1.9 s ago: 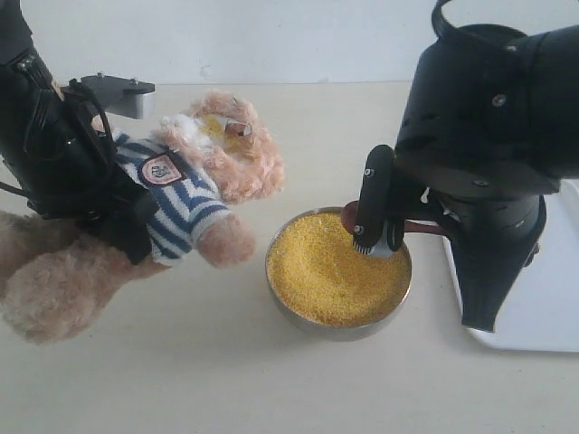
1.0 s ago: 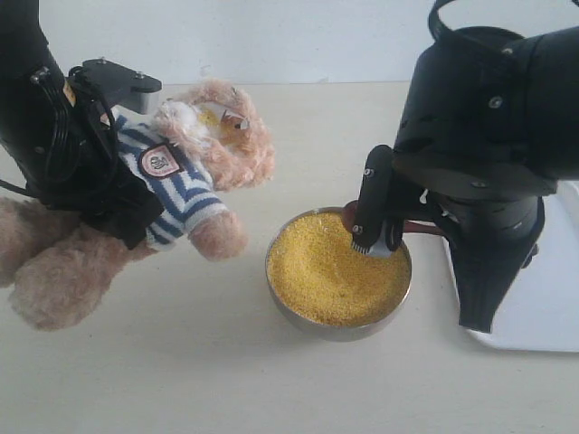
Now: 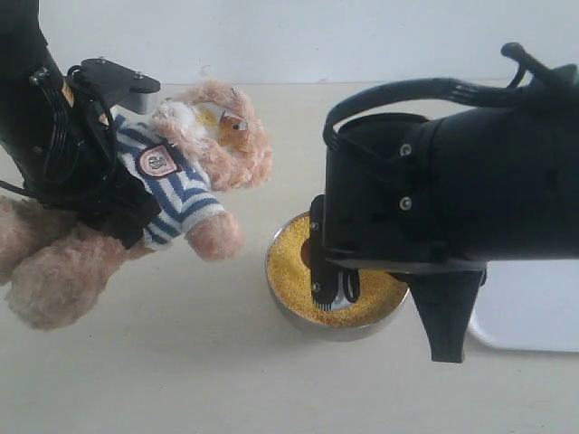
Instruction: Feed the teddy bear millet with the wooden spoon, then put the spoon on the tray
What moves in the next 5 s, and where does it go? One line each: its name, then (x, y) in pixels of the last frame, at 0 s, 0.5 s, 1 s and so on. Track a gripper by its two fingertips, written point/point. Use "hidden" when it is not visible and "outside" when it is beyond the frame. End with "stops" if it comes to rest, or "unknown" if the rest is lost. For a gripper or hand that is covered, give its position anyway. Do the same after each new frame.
teddy bear in striped sweater: (131, 203) (131, 203) (131, 203) (131, 203) (131, 204) (133, 204) (136, 206) (139, 208) (139, 211) (149, 225) (150, 227)
dark wooden spoon: (393, 261) (389, 263) (385, 264) (382, 265) (383, 265) (395, 260) (404, 258) (400, 254) (378, 221) (396, 216) (374, 186)
robot's left gripper: (101, 220)/(140, 242) (101, 220)/(140, 242) (101, 220)/(140, 242) (100, 221)/(140, 243) (100, 221)/(140, 243) (100, 221)/(140, 243) (106, 225)/(146, 246) (112, 228)/(152, 248) (111, 230)/(150, 251) (128, 248)/(165, 267) (129, 253)/(166, 272)
robot's right gripper: (458, 266)/(457, 249) (453, 283)/(451, 266) (447, 289)/(445, 273) (444, 281)/(442, 264) (444, 275)/(442, 259) (456, 266)/(455, 249) (467, 279)/(468, 262) (464, 278)/(465, 261) (436, 246)/(439, 229) (454, 244)/(457, 229) (433, 213)/(437, 198)

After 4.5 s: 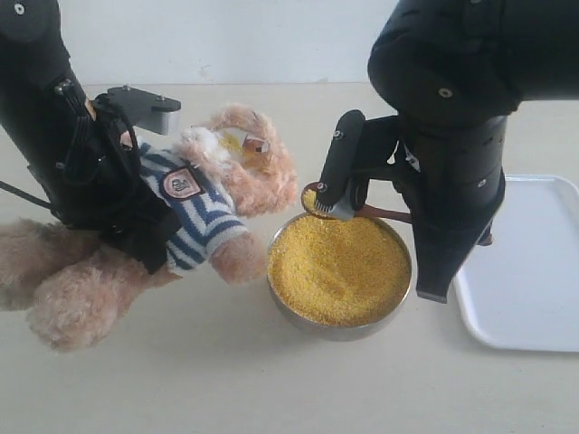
dark wooden spoon: (396, 216) (374, 186) (350, 168) (323, 171) (312, 167) (311, 158) (310, 148) (307, 142) (302, 141) (299, 140) (297, 140)
robot's right gripper: (454, 244)/(457, 229) (433, 213)/(437, 198) (401, 191)/(406, 177) (374, 187)/(379, 173) (368, 177)/(372, 163) (355, 156)/(356, 141) (358, 142)/(359, 126) (376, 142)/(376, 126) (358, 138)/(357, 122) (357, 132)/(356, 116) (358, 128)/(356, 112)

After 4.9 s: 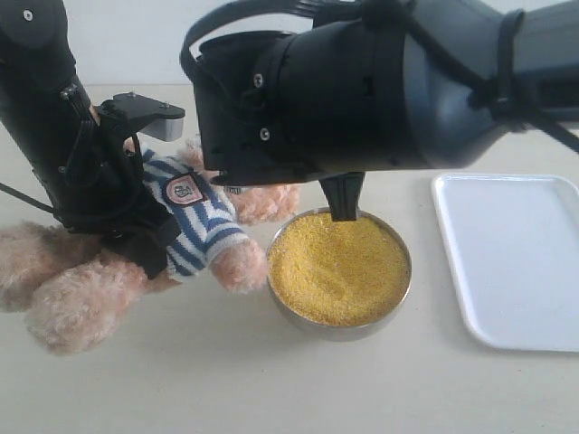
teddy bear in striped sweater: (150, 231) (150, 231) (150, 231) (150, 231) (149, 231) (149, 231) (149, 231) (149, 231) (149, 231) (140, 223) (136, 188)
dark wooden spoon: (297, 140) (297, 141) (297, 141) (298, 141) (301, 140) (310, 133) (314, 138) (355, 148) (428, 147) (474, 172) (517, 204)
robot's left gripper: (130, 254)/(166, 274) (130, 254)/(166, 274) (130, 254)/(166, 274) (130, 254)/(166, 274) (129, 256)/(165, 276) (129, 256)/(165, 276) (129, 256)/(165, 276) (129, 256)/(165, 276) (129, 256)/(165, 276) (119, 249)/(155, 267) (118, 219)/(159, 228)
robot's right gripper: (358, 128)/(356, 112) (363, 129)/(362, 113) (370, 116)/(368, 100) (365, 108)/(362, 91) (363, 97)/(359, 81) (368, 67)/(365, 50) (374, 101)/(372, 84) (384, 188)/(390, 172) (469, 197)/(483, 188) (483, 224)/(496, 218) (547, 256)/(562, 253)

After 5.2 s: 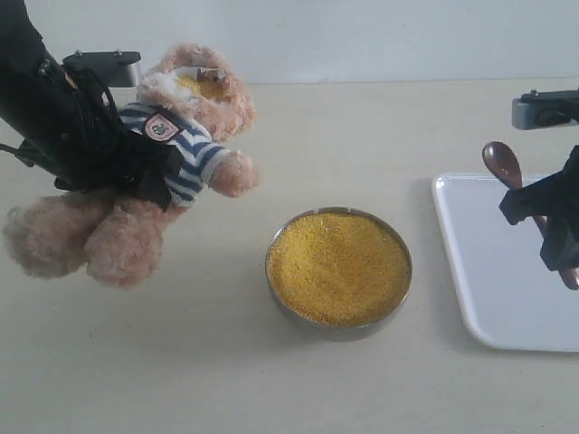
teddy bear in striped sweater: (138, 168) (140, 192) (141, 215) (143, 227) (136, 229) (124, 227) stops
dark wooden spoon: (531, 213) (517, 240) (512, 249) stops
robot's left gripper: (129, 203)/(171, 207) (129, 222)/(172, 221) (133, 250)/(175, 249) (125, 258)/(183, 258) (105, 239)/(181, 238) (41, 195)/(128, 201) (2, 141)/(10, 141) outside stops
robot's right gripper: (548, 262)/(562, 260) (527, 290)/(540, 288) (532, 287)/(555, 287) (514, 291)/(567, 292) (516, 222)/(573, 228) (518, 217)/(559, 223) (562, 178)/(563, 178) outside outside outside outside

